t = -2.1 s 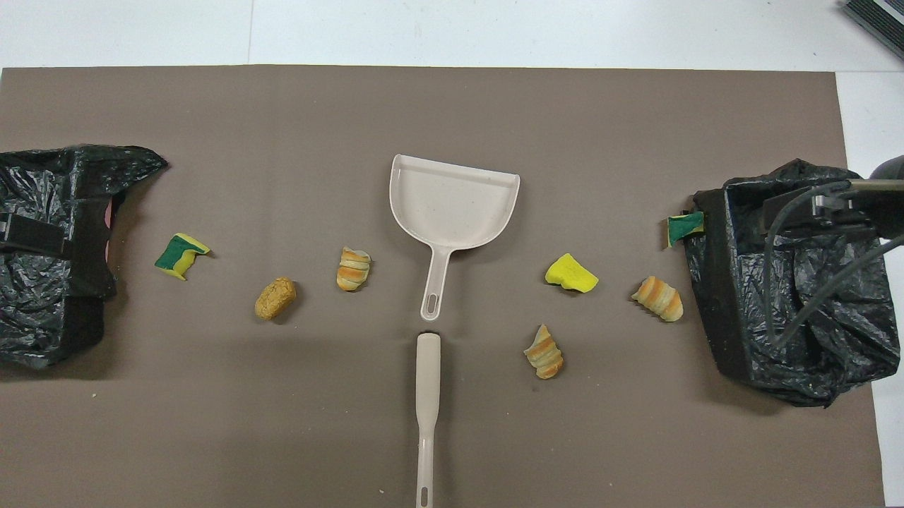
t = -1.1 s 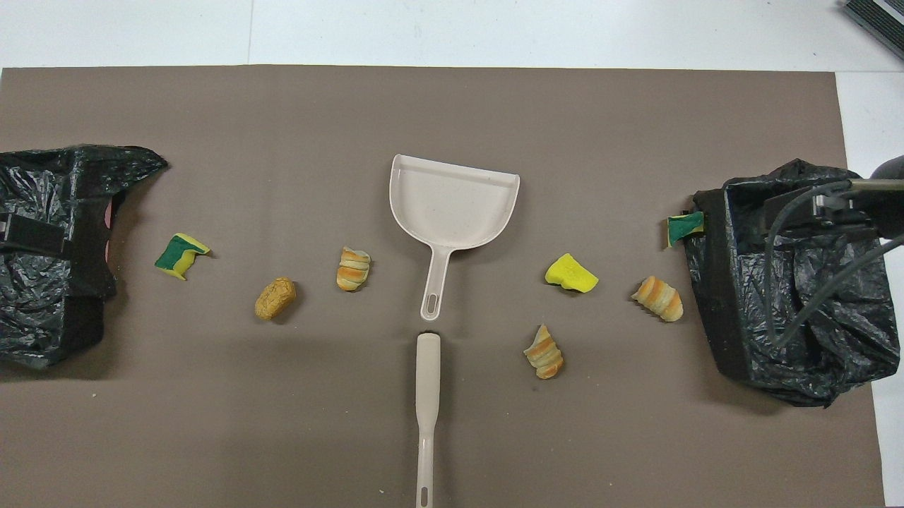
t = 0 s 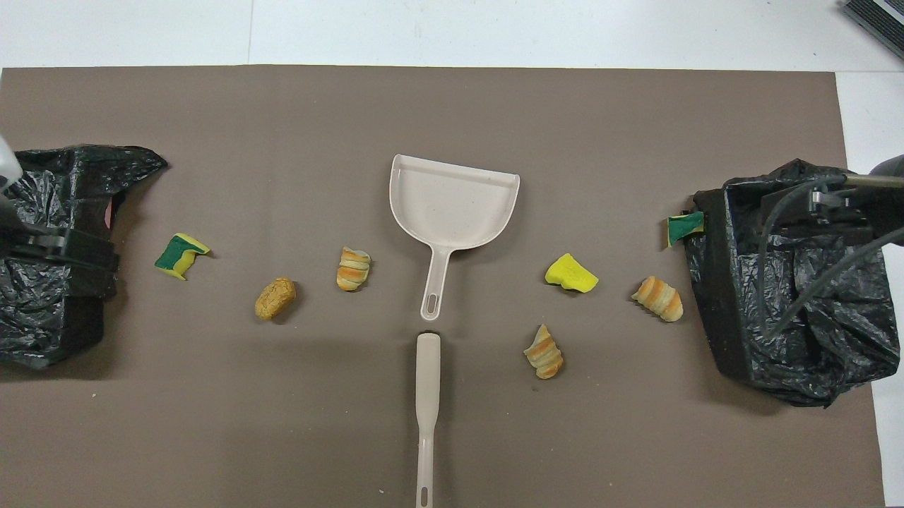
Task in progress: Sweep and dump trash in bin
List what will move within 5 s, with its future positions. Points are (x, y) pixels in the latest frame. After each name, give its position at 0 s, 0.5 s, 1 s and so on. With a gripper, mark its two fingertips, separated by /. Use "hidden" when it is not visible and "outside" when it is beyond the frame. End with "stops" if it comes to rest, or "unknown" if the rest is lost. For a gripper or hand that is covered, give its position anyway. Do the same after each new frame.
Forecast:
beige dustpan: (452, 216) (452, 216) (452, 216) (452, 216) (452, 216) (452, 216) (448, 210) (436, 199) (424, 208) (438, 238) (436, 268)
beige hand brush: (427, 418) (427, 418) (427, 418) (427, 418) (429, 419) (421, 422) (372, 408) (302, 364) (212, 316) (140, 277) (131, 272)
robot's left gripper: (111, 262)/(34, 255) (238, 350)/(173, 325) (350, 397)/(295, 368) (440, 465)/(388, 444) (447, 474)/(400, 458) (427, 463)/(412, 458) (377, 441)/(361, 440) (324, 412)/(306, 415) (226, 364)/(207, 366) (137, 324)/(119, 322) (122, 315)/(105, 312)
robot's right gripper: (843, 235)/(761, 225) (751, 221)/(676, 209) (608, 227)/(543, 218) (503, 253)/(448, 245) (466, 265)/(419, 260) (454, 283)/(412, 280) (446, 284)/(429, 283) (467, 256)/(449, 260) (494, 244)/(484, 260) (522, 227)/(522, 246) (508, 241)/(511, 258)

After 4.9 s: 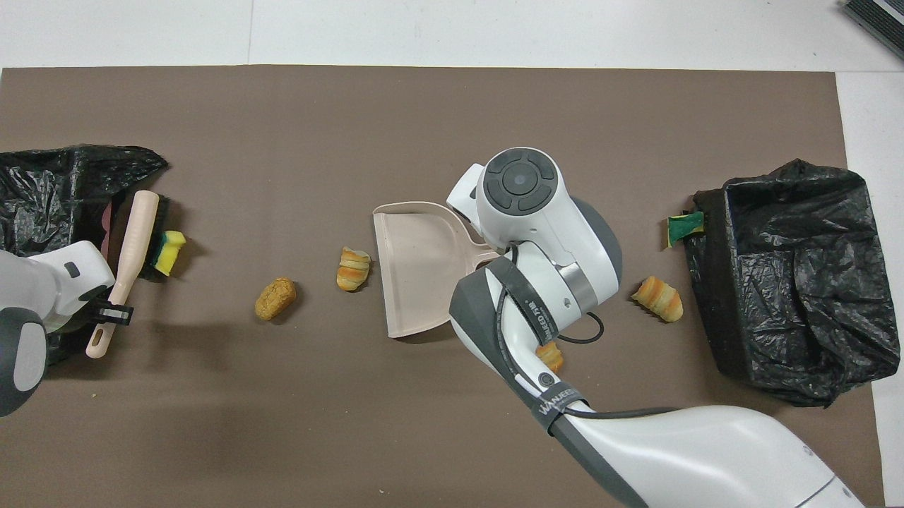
beige dustpan: (436, 267) (434, 272) (434, 278) (431, 284) (431, 285) (420, 279) (427, 263) (486, 234) (629, 231) (780, 262) (849, 289)
beige hand brush: (126, 270) (165, 289) (256, 307) (353, 326) (399, 322) (335, 313) (308, 320) (338, 367) (382, 409) (394, 421) (394, 421)
green and yellow sponge piece: (168, 253) (198, 265) (287, 279) (386, 297) (429, 282) (378, 276) (378, 257) (439, 226) (578, 225) (736, 258) (816, 284)
brown bread nugget: (275, 298) (275, 298) (310, 309) (391, 334) (426, 331) (414, 314) (421, 299) (483, 276) (622, 275) (776, 307) (853, 329)
striped croissant piece: (353, 268) (353, 268) (377, 270) (431, 276) (453, 280) (429, 276) (435, 261) (496, 233) (632, 229) (783, 258) (859, 281)
robot's left gripper: (119, 312)/(102, 309) (163, 332)/(147, 331) (250, 347)/(234, 347) (353, 366)/(338, 365) (418, 364)/(403, 366) (341, 353)/(325, 355) (317, 365)/(300, 367) (341, 406)/(324, 407) (403, 462)/(386, 463) (408, 464)/(387, 466) (424, 445)/(368, 453)
robot's right gripper: (510, 239)/(513, 256) (506, 245)/(509, 263) (508, 254)/(512, 271) (503, 260)/(506, 277) (502, 260)/(506, 277) (493, 256)/(496, 274) (504, 246)/(505, 264) (574, 217)/(575, 236) (722, 209)/(723, 230) (903, 246)/outside outside

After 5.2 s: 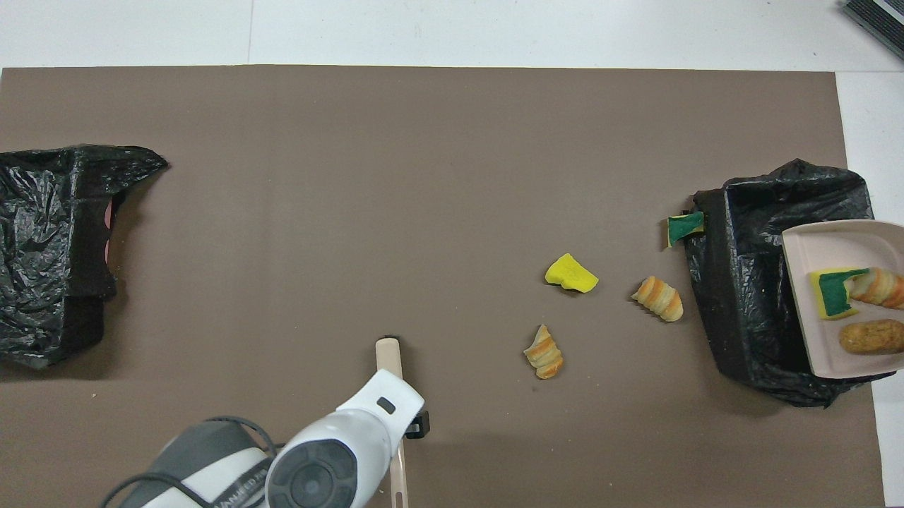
beige dustpan: (866, 298) (859, 296) (873, 299) (882, 283) (798, 225) (684, 151) (572, 135) (460, 130) (406, 167) (383, 196) (384, 205)
green and yellow sponge piece: (836, 292) (793, 289) (760, 289) (756, 289) (756, 289) hidden hidden (756, 289) stops
brown bread nugget: (873, 336) (807, 334) (786, 334) (784, 334) (784, 334) hidden hidden (784, 334) stops
striped croissant piece: (879, 288) (841, 290) (801, 293) (790, 296) (790, 296) hidden hidden (790, 296) stops
robot's left gripper: (407, 414)/(349, 421) (319, 344)/(255, 343) (192, 270)/(123, 269) (115, 259)/(34, 259) (79, 248)/outside (94, 242)/(7, 245) (103, 245)/(18, 247) (108, 249)/(24, 250) (112, 253)/(29, 253) stops
robot's right gripper: outside outside outside outside outside (775, 210)/(755, 228) (597, 185)/(576, 192) (471, 206)/(451, 207) (411, 239)/(392, 239) (390, 263)/(372, 263) (389, 268)/(371, 268)

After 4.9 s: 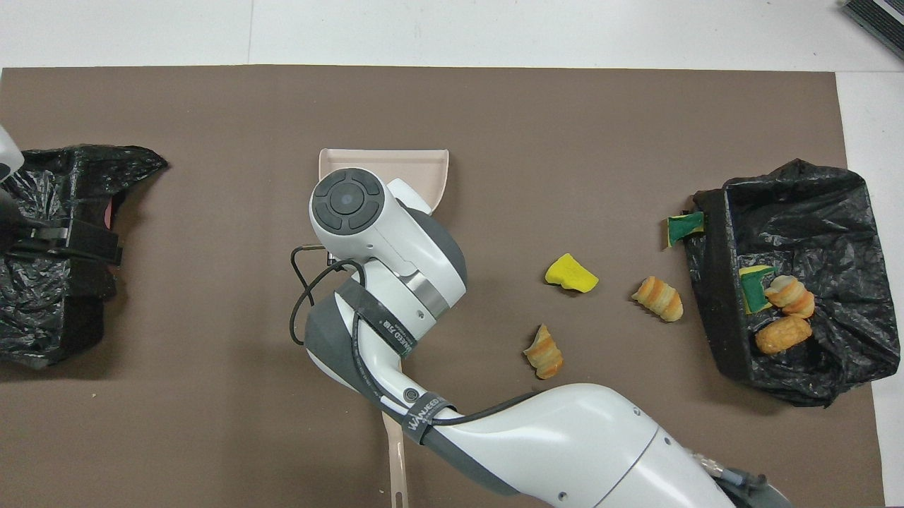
beige dustpan: (384, 205) (384, 205) (384, 205) (384, 205) (384, 205) (385, 205) (384, 199) (361, 163) (349, 168) (359, 220) (388, 268)
beige hand brush: (394, 421) (394, 421) (394, 421) (394, 421) (394, 421) (394, 421) (393, 421) (402, 416) (498, 378) (610, 322) (667, 334)
robot's left gripper: (112, 255)/(30, 253) (148, 249)/(71, 245) (232, 236)/(166, 228) (328, 237)/(268, 232) (398, 260)/(344, 258) (400, 274)/(365, 273) (386, 264)/(369, 264) (340, 239)/(323, 235) (284, 239)/(272, 226) (270, 263)/(264, 246) (296, 301)/(293, 283)
robot's right gripper: (389, 268)/(371, 268) (406, 255)/(363, 254) (425, 295)/(366, 297) (418, 410)/(361, 417) (429, 450)/(375, 457) (427, 479)/(372, 485) (410, 482)/(387, 484) (407, 478)/(391, 479) (514, 440)/(497, 438) (622, 377)/(605, 375) (678, 397)/(660, 394)

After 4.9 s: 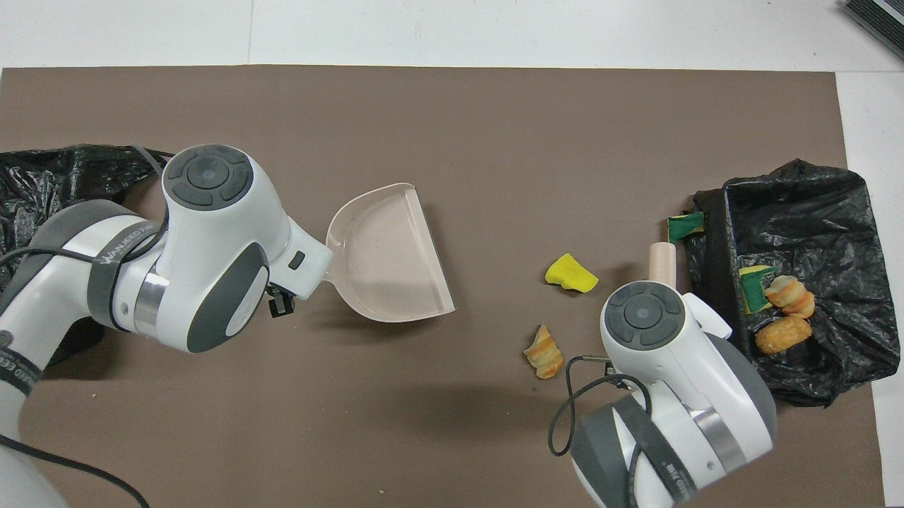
beige dustpan: (380, 258) (407, 293) (420, 312) (418, 315) (418, 315) (417, 313) (415, 312) (413, 309) stops
beige hand brush: (661, 332) (683, 341) (689, 350) (625, 367) (583, 365) (497, 369) (473, 356) (533, 322) (602, 294) (547, 333) (463, 360)
yellow sponge piece: (571, 274) (571, 274) (571, 274) (563, 271) (548, 262) (531, 254) (528, 253) (528, 253) (528, 253) (494, 261) (421, 264)
striped croissant piece: hidden (658, 298) (656, 297) (598, 306) (555, 308) (462, 309) (433, 314) (428, 312) (425, 308) (425, 308) (417, 308)
striped croissant piece: (544, 353) (544, 353) (544, 353) (544, 353) (544, 353) (505, 352) (495, 334) (494, 332) (494, 332) (494, 332) (434, 343)
robot's left gripper: (287, 293)/(282, 275) (316, 322)/(314, 304) (333, 343)/(329, 325) (331, 345)/(327, 327) (330, 344)/(326, 326) (329, 344)/(325, 325) stops
robot's right gripper: (669, 391)/(652, 389) (688, 404)/(670, 401) (696, 412)/(679, 410) (641, 427)/(624, 427) (589, 423)/(573, 423) (517, 427)/(501, 429) (483, 428)/(466, 431) (563, 371)/(547, 374) (624, 346)/(609, 349) (573, 388)/(559, 393) (491, 419)/(477, 425)

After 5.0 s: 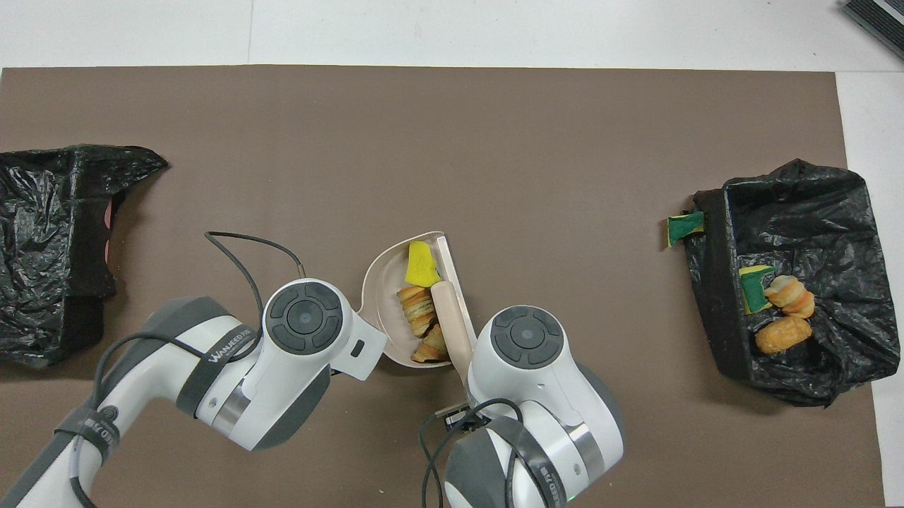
beige dustpan: (410, 306) (411, 300) (418, 293) (428, 288) (428, 289) (423, 291) (413, 294) (405, 295) (404, 296) (412, 294) (414, 293)
beige hand brush: (463, 360) (528, 308) (641, 264) (685, 249) (671, 258) (635, 265) (608, 257) (599, 255) (535, 288) (471, 322) (455, 333)
yellow sponge piece: (421, 264) (433, 249) (441, 240) (449, 234) (448, 235) (441, 238) (430, 242) (425, 244) (423, 245) (407, 259) (402, 262)
striped croissant piece: (417, 308) (417, 300) (424, 293) (433, 288) (434, 290) (428, 292) (417, 295) (409, 297) (408, 297) (400, 298) (398, 297)
striped croissant piece: (434, 343) (437, 334) (445, 326) (456, 320) (457, 321) (452, 324) (442, 326) (433, 328) (432, 329) stops
green and yellow sponge piece: (685, 227) (685, 227) hidden hidden hidden hidden (547, 250) (535, 256) (495, 277) (443, 300) (429, 303)
robot's left gripper: (325, 338)/(321, 321) (326, 332)/(321, 315) (333, 328)/(327, 311) (347, 324)/(342, 308) (346, 327)/(341, 310) (338, 330)/(332, 314) (332, 335)/(326, 318) (320, 334)/(313, 317) (320, 335)/(314, 318) (333, 338)/(327, 321) (331, 329)/(325, 312)
robot's right gripper: (491, 419)/(477, 425) (551, 370)/(536, 374) (659, 318)/(643, 321) (696, 301)/(680, 302) (672, 311)/(656, 311) (585, 324)/(569, 323) (615, 304)/(598, 305) (622, 308)/(607, 311) (548, 347)/(534, 351) (479, 383)/(464, 387) (489, 392)/(473, 396)

